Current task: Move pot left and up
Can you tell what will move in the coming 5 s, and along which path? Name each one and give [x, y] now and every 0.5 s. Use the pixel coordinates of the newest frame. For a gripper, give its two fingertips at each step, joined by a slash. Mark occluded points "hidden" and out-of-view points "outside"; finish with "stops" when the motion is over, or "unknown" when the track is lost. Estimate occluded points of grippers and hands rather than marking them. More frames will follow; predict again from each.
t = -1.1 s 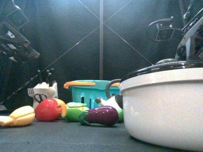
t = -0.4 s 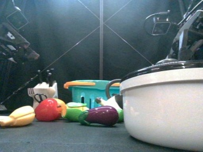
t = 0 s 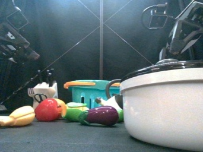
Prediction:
white pot with black lid: [176, 104] [176, 104] [176, 104] [176, 104] [176, 104] [176, 104] [171, 104] [123, 104] [101, 104] stops
left gripper: [29, 45]/[38, 56] [34, 40]/[44, 52] [41, 34]/[50, 48] [41, 34]/[50, 48] [42, 35]/[50, 49] [43, 35]/[50, 50] [42, 36]/[49, 51] stops
right gripper: [161, 62]/[174, 52] [167, 58]/[171, 58] [170, 67]/[175, 68] outside outside outside outside [176, 101]/[185, 102] [167, 100]/[176, 101] outside [137, 58]/[146, 61]

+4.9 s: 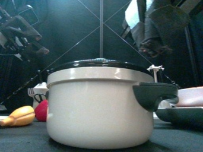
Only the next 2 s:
white pot with black lid: [101, 104] [99, 104] [82, 104] [76, 104] [75, 104]
right gripper: [142, 51]/[151, 54] [117, 84]/[125, 88] [89, 95]/[94, 97] [82, 98]/[87, 100] [83, 97]/[88, 98]

